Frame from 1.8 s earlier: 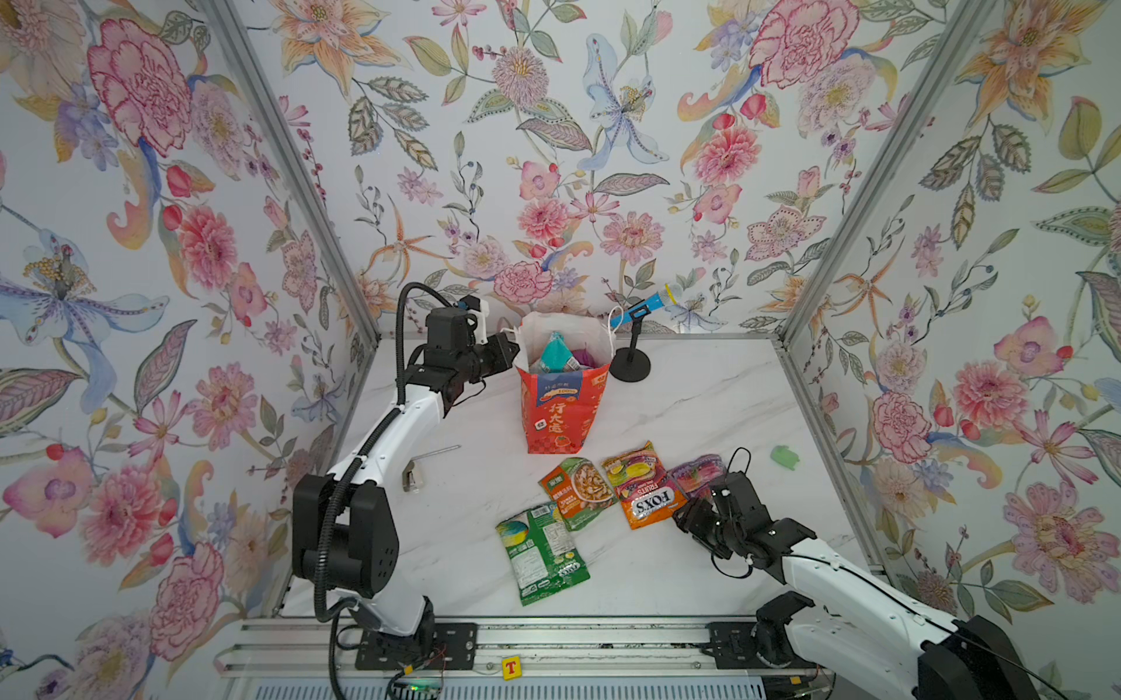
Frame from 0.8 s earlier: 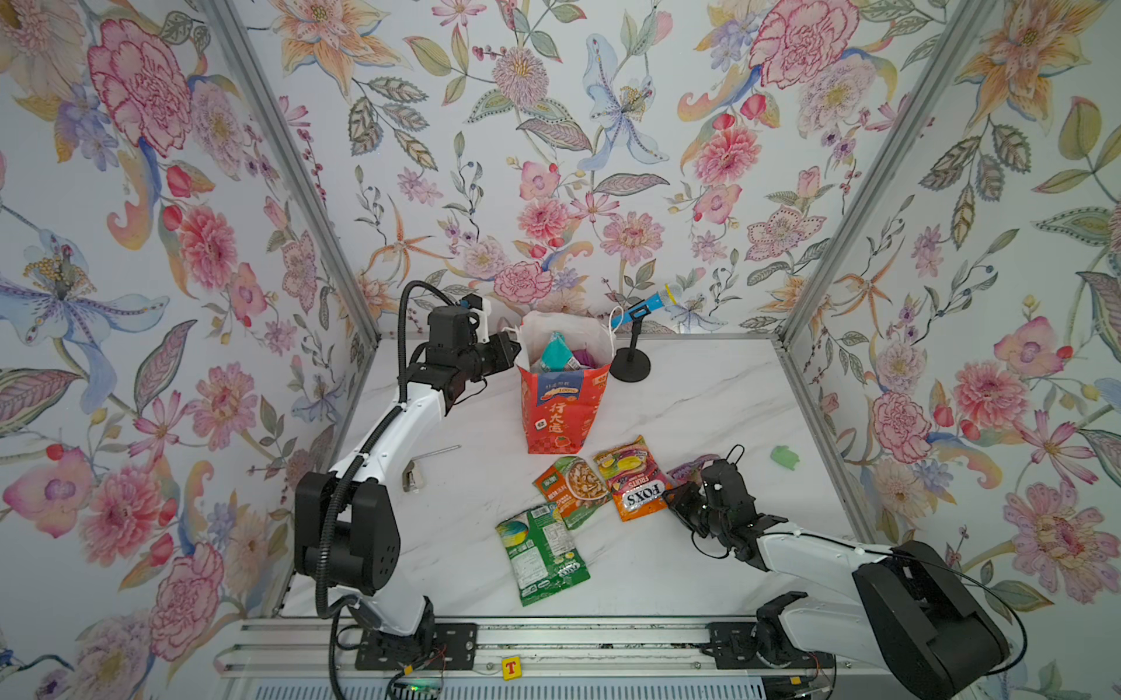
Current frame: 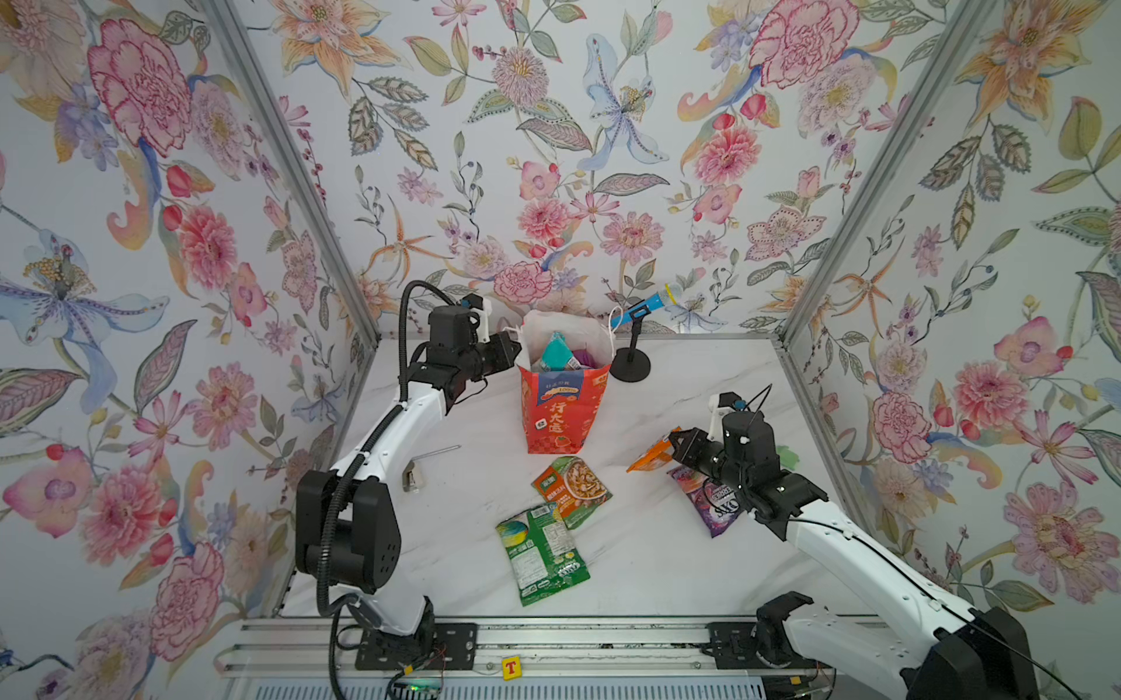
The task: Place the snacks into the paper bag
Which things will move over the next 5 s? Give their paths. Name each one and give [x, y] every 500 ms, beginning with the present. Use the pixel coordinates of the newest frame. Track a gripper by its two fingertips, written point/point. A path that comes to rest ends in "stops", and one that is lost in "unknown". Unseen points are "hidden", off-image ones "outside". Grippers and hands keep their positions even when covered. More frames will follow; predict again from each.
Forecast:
orange Fox's candy packet: [659, 452] [634, 439] [603, 466] [597, 480] [606, 486] [606, 486] [606, 486] [606, 486] [608, 486] [612, 476] [616, 466]
robot's right gripper: [670, 436]/[671, 436] [646, 423]/[646, 423] [604, 435]/[605, 435] [613, 462]/[613, 462] [641, 480]/[645, 482] [643, 502]/[658, 514] [630, 518]/[647, 537] [616, 519]/[632, 541] [610, 503]/[619, 527] [605, 501]/[605, 516] [616, 506]/[616, 507]

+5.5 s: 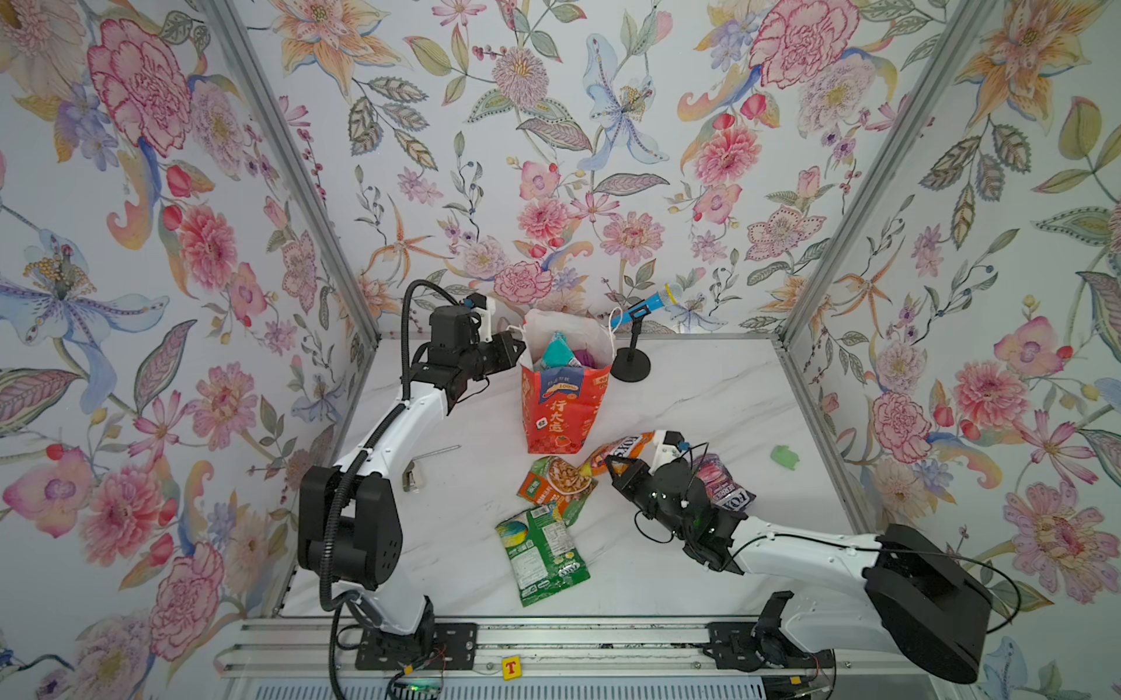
orange Fox's candy packet: [620, 455] [622, 401] [615, 357] [592, 327] [569, 297] [564, 308] [554, 324] [550, 338] [550, 342] stops
robot's right gripper: [608, 459]/[610, 460] [629, 421]/[631, 421] [607, 367]/[609, 366] [580, 330]/[582, 329] [571, 315]/[573, 314] [563, 324]/[565, 323] [549, 341]/[550, 340] [543, 354]/[548, 351] [544, 343]/[561, 334] [548, 339]/[557, 335] [538, 348]/[543, 347]

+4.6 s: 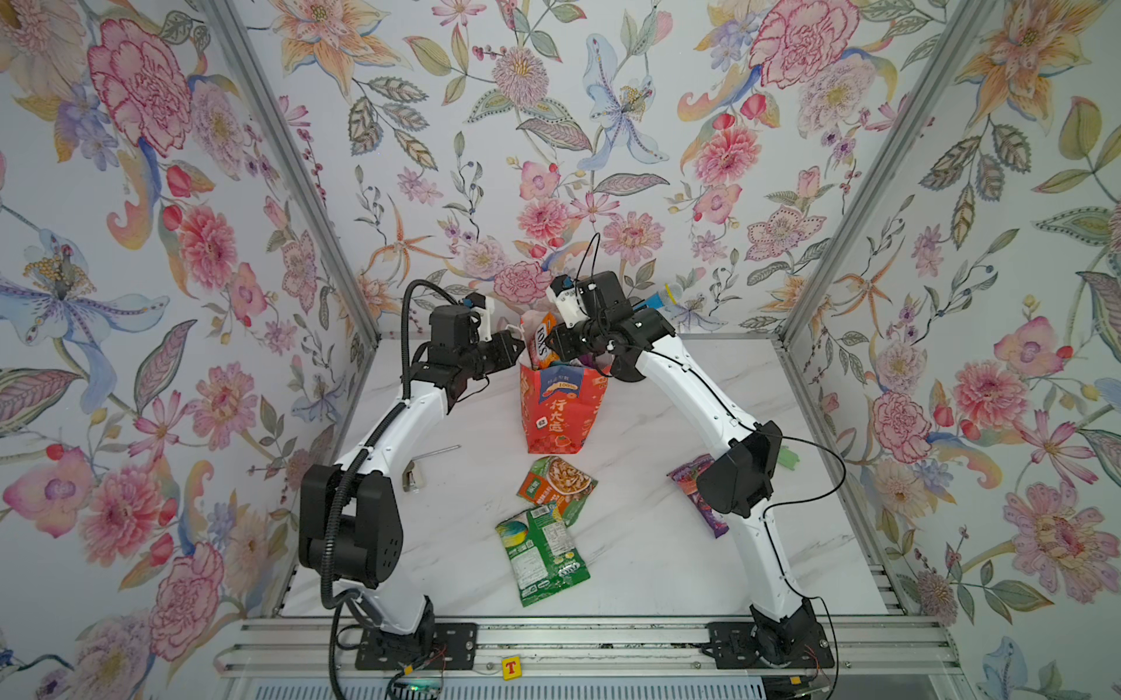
purple Fox's candy packet: [711, 492] [711, 492] [711, 492] [711, 492] [711, 492] [711, 491] [710, 488] [710, 485] [716, 472] [715, 436] [675, 352]
robot's right gripper: [545, 342]/[552, 340] [535, 350]/[546, 347] [569, 280]/[589, 276] [660, 378]/[681, 382] [707, 468]/[730, 484] [716, 506]/[741, 532] [716, 500]/[732, 526] [722, 505]/[726, 514] [733, 485]/[734, 485] [716, 428]/[717, 428] [684, 353]/[685, 353]

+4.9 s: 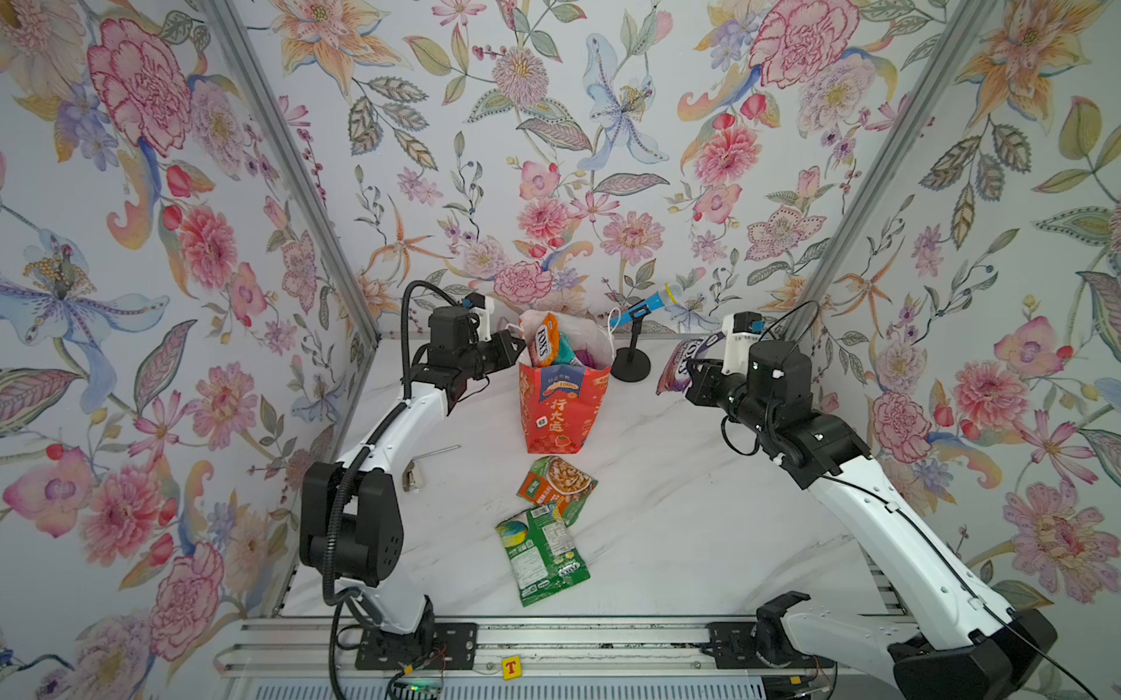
purple Fox's candy packet: [687, 362] [631, 310] [578, 299] [561, 298] [554, 299] [550, 315] [548, 324] [545, 334] [541, 345] stops
robot's right gripper: [689, 363]/[690, 363] [628, 312]/[629, 312] [573, 297]/[574, 297] [572, 297]/[572, 297] [553, 296]/[554, 296] [549, 317]/[549, 317] [549, 324]/[549, 324] [546, 332]/[547, 332] [527, 337]/[540, 334] [544, 295]/[558, 292] [544, 319]/[559, 315]

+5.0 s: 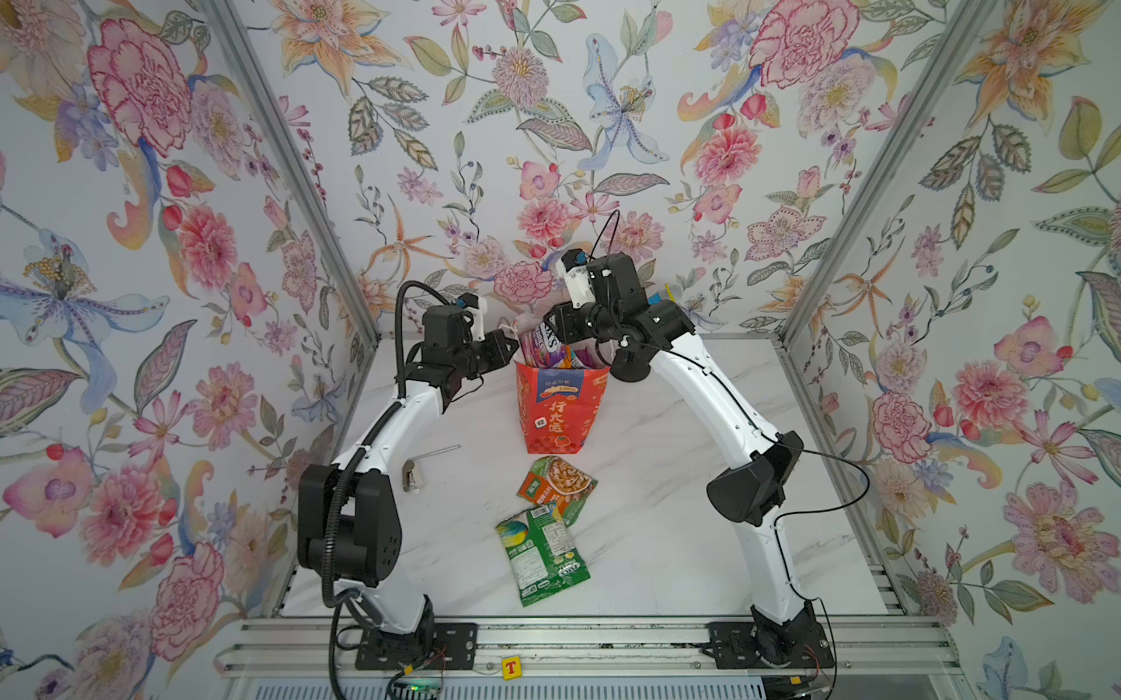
orange and green soup packet: [557, 488] [557, 488] [557, 488] [557, 488] [557, 488] [557, 488] [557, 488] [552, 487] [551, 478] [561, 439] [577, 374]
robot's right gripper: [544, 319]/[559, 315] [547, 332]/[555, 330] [536, 347]/[537, 347] [528, 349]/[540, 345] [541, 332]/[560, 326] [591, 457]/[610, 457] [590, 495]/[606, 503] [576, 488]/[590, 497] [577, 480]/[577, 480] [581, 420]/[581, 420] [589, 370]/[590, 369]

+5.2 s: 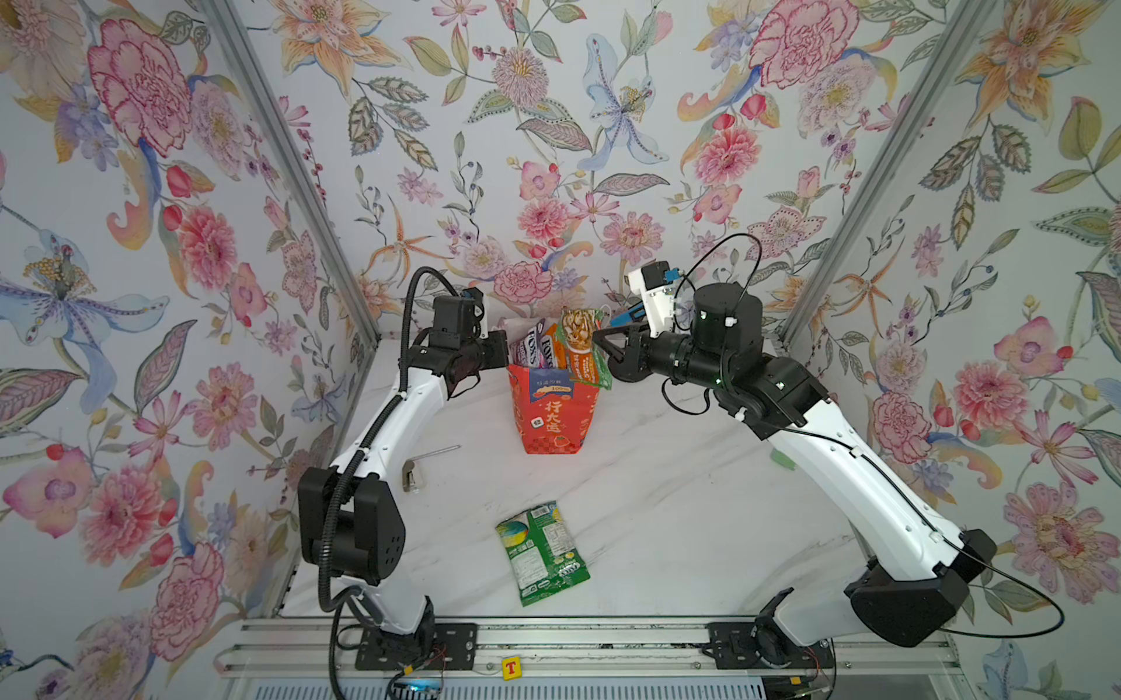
robot's right gripper: [594, 336]/[595, 336] [582, 311]/[583, 311] [587, 311]/[588, 311] [583, 328]/[584, 328] [583, 326]/[584, 326] [575, 337]/[575, 337] [561, 345]/[569, 343] [570, 326]/[588, 323] [571, 337]/[582, 334] [564, 346]/[575, 344] [563, 305]/[586, 301]

